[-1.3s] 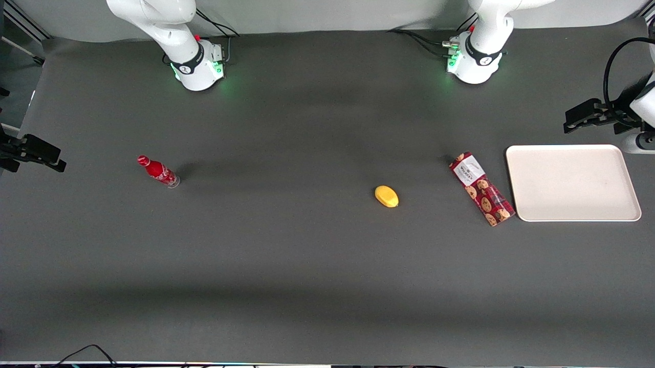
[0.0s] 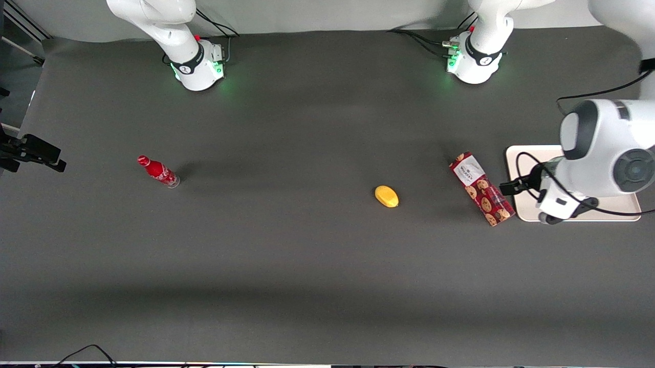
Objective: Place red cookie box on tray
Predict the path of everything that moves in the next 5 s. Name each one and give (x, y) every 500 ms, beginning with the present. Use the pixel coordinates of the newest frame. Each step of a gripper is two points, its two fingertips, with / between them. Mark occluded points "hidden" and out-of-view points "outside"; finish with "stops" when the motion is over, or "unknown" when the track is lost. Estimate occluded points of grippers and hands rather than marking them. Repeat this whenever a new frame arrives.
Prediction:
red cookie box: (482, 189) (482, 189) (487, 190) (536, 188) hidden (654, 195) (641, 185) (630, 177) stops
gripper: (512, 180)/(539, 167) (486, 181)/(509, 171) (492, 180)/(497, 178) (533, 179)/(535, 178) outside outside (643, 166)/(645, 166) (636, 157)/(644, 157) (642, 162)/outside outside (590, 126)/(632, 123)

